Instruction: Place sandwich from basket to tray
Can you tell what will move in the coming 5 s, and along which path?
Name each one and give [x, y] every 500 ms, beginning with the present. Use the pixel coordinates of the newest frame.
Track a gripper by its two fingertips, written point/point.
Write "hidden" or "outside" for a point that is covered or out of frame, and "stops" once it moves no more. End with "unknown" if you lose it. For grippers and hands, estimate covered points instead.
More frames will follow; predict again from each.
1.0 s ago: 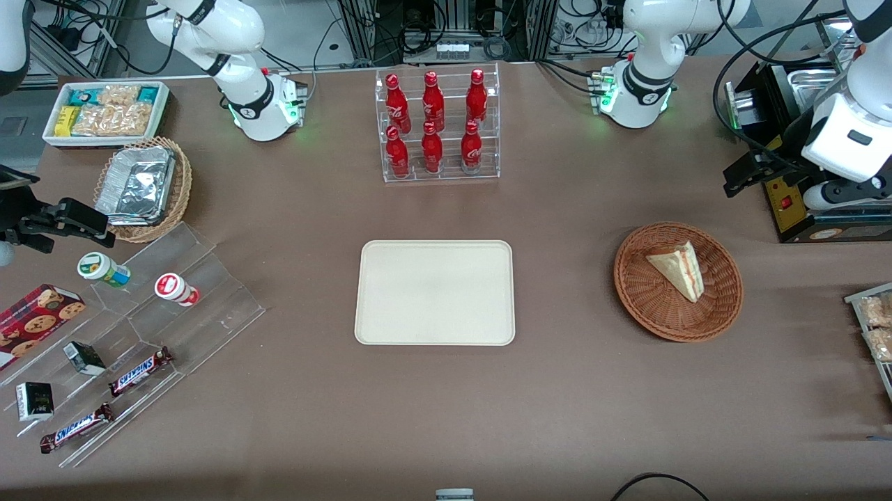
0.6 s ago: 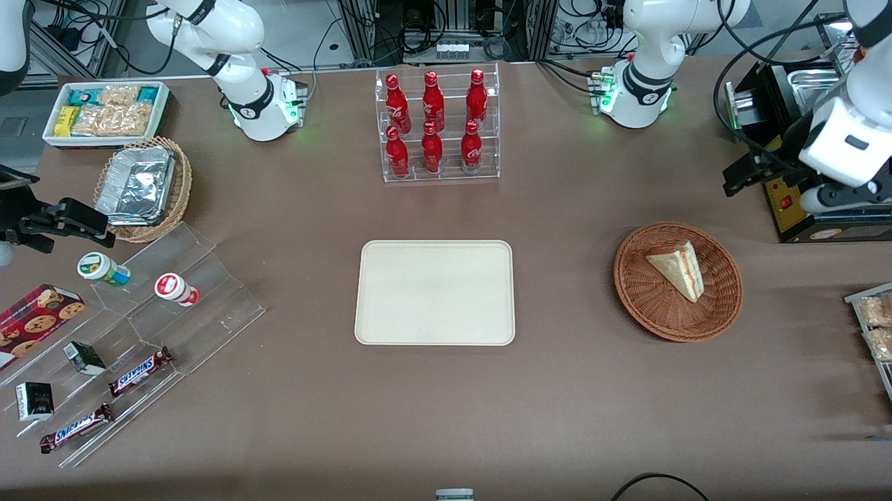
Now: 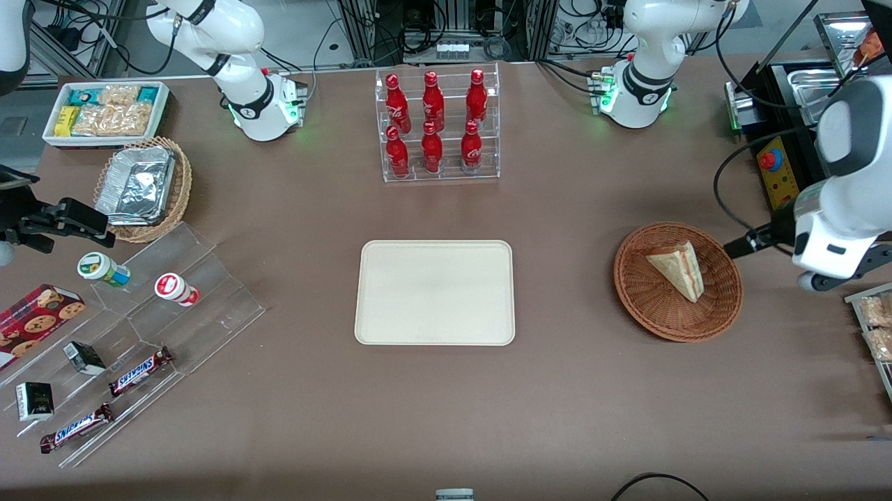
triangular sandwich: [679, 269] [679, 269] [679, 269] [679, 269] [679, 269] [679, 269] [634, 270] [588, 271] [540, 277] [490, 299] [476, 301]
gripper: [728, 252]/[769, 230] [697, 264]/[726, 238] [694, 264]/[717, 237] [688, 268]/[708, 241] [670, 270]/[691, 245] [668, 267]/[683, 249] [681, 252]/[689, 244] [612, 237]/[619, 232] [528, 252]/[536, 249] [479, 280]/[487, 279] [474, 280]/[481, 279]

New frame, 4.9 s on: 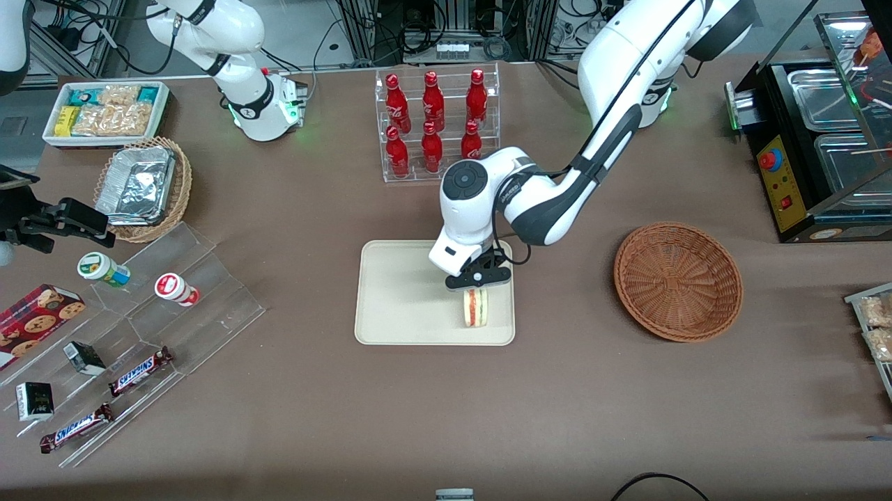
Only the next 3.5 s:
gripper: [472, 279]/[479, 278] [479, 284]/[487, 283] [465, 289]/[494, 285] [494, 281]/[538, 265] [608, 261]/[655, 238] [679, 256]/[729, 238] [749, 213]/[800, 202] [764, 212]/[815, 201]

